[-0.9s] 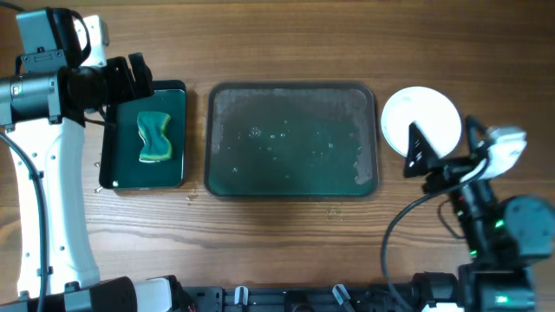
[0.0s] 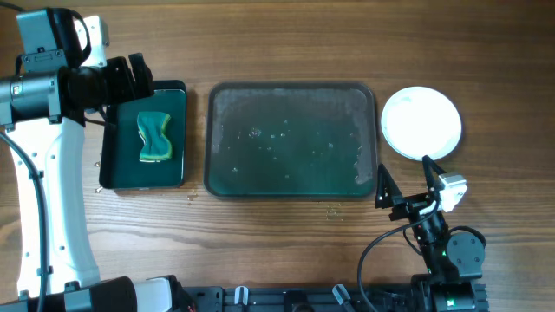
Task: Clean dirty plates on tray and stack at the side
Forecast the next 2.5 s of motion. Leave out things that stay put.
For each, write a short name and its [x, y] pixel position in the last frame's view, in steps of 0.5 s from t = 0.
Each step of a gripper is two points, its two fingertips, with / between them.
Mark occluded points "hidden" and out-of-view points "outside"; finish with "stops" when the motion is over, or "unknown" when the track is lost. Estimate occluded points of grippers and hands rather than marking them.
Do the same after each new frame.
robot's left gripper: [99, 86]/[149, 75] [99, 86]/[149, 75] [100, 81]/[156, 79] [135, 156]/[182, 154] [139, 168]/[184, 165] [139, 168]/[184, 165]

